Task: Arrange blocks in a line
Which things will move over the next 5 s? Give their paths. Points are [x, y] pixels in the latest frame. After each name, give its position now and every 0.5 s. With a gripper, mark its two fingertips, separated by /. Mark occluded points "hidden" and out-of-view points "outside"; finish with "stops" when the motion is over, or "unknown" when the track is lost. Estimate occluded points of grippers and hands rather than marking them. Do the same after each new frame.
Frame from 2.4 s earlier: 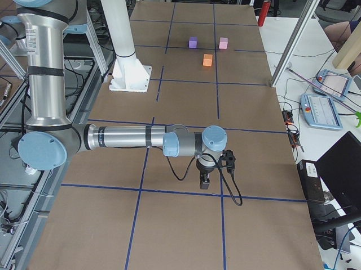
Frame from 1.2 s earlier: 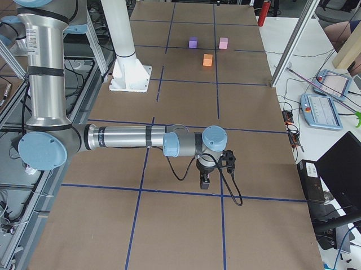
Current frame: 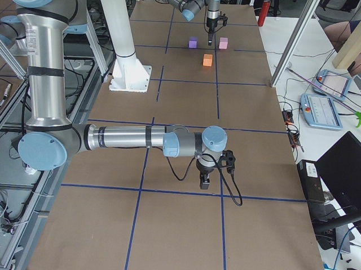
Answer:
orange block: [208, 60] [208, 60] [208, 60] [208, 60] [208, 60] [208, 60] [208, 55] [209, 45] [210, 36] [210, 35] [209, 38]
right gripper: [210, 45]/[210, 40] [208, 53]/[209, 48] [208, 57]/[208, 52] [208, 61]/[208, 55] [207, 63]/[208, 58] [206, 64]/[208, 59] [207, 59]/[208, 55] [207, 49]/[208, 45] [208, 39]/[209, 35] [208, 39]/[209, 34] [208, 42]/[209, 38]

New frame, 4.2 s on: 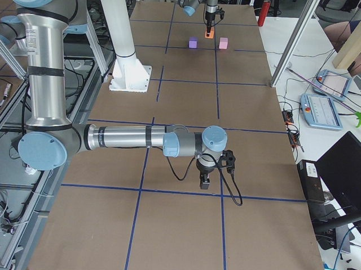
orange block: [210, 33] [210, 36] [209, 39] [209, 40] stops
right gripper: [208, 36]/[209, 32] [208, 40]/[209, 35] [208, 43]/[209, 38] [208, 44]/[209, 40] [207, 45]/[208, 41] [207, 46]/[208, 42] [207, 46]/[208, 42] [207, 46]/[208, 41] [207, 44]/[208, 39] [210, 36]/[211, 32] [214, 27]/[214, 23]

